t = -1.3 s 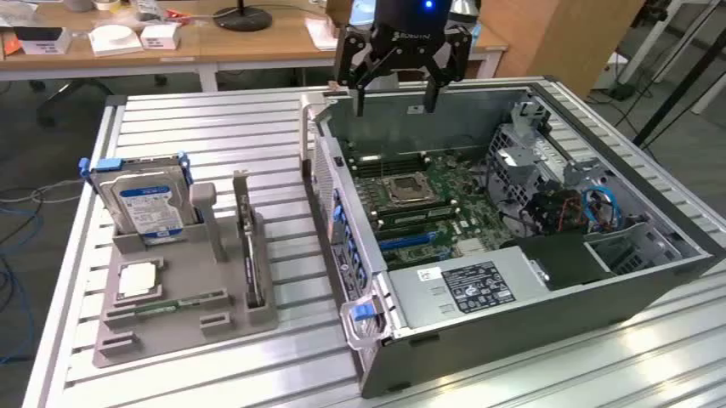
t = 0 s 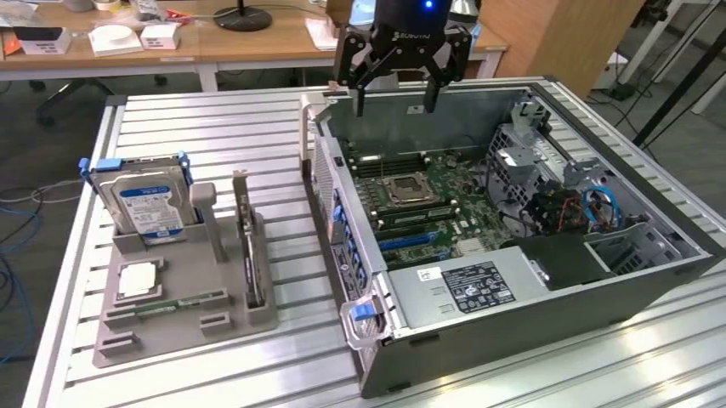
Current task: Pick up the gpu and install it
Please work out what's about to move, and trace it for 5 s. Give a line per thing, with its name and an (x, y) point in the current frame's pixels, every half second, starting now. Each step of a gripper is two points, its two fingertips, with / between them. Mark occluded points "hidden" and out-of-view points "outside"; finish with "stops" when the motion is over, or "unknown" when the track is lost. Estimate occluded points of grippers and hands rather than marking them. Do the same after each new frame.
black robot gripper: (360, 114)/(429, 111) (367, 117)/(421, 114) (375, 120)/(414, 118) (382, 122)/(406, 121) (390, 122)/(400, 122) (392, 122)/(397, 122) (392, 122)/(397, 122) (392, 122)/(397, 122) (390, 122)/(395, 122) stops

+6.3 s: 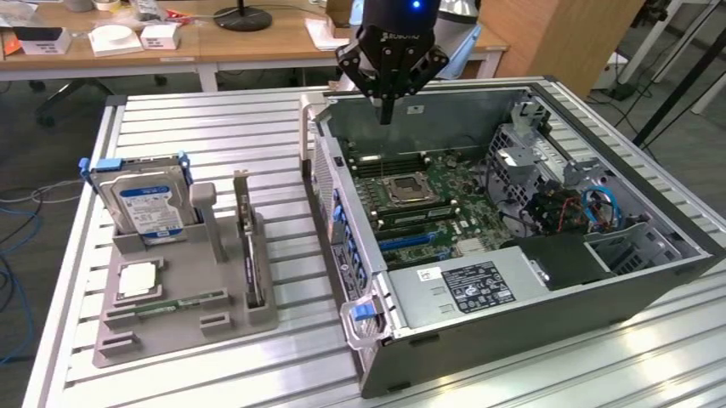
black robot gripper: (382, 124)/(387, 124) (380, 124)/(384, 124) (377, 125)/(382, 125) (375, 125)/(379, 125) (372, 125)/(376, 125) (369, 125)/(374, 125) (367, 126)/(371, 126) (365, 126)/(369, 126) (363, 126)/(367, 126) stops

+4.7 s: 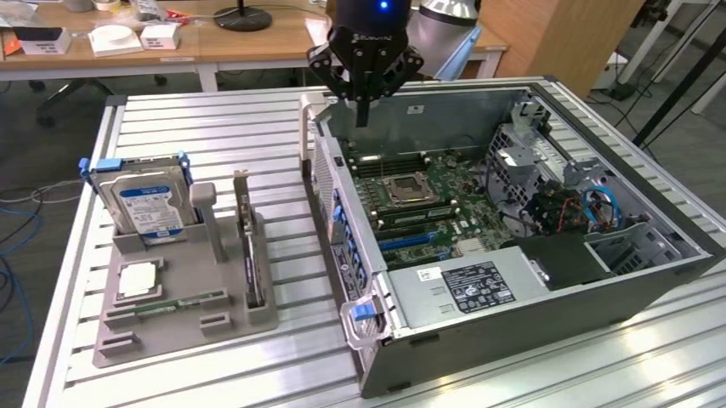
black robot gripper: (360, 126)/(364, 126) (358, 126)/(362, 126) (356, 127)/(360, 127) (354, 127)/(358, 127) (353, 127)/(357, 127) (351, 127)/(356, 127) (349, 128)/(353, 128) stops

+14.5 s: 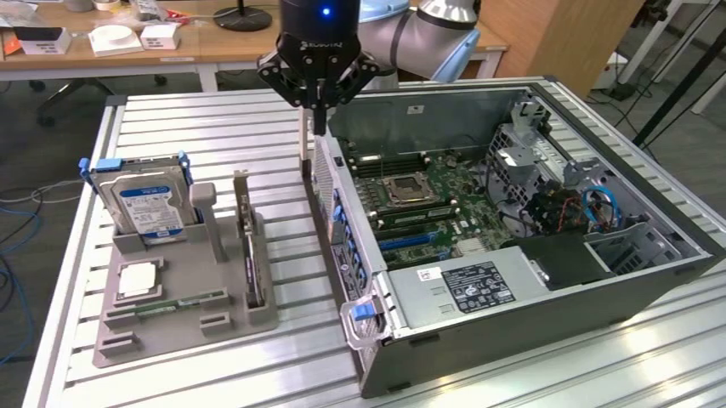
black robot gripper: (318, 135)/(322, 135) (316, 135)/(321, 135) (315, 135)/(319, 135) (313, 136)/(318, 136) (312, 136)/(316, 136) (310, 137)/(315, 137) (309, 137)/(314, 137) (308, 137)/(312, 137) (306, 138)/(311, 138) stops

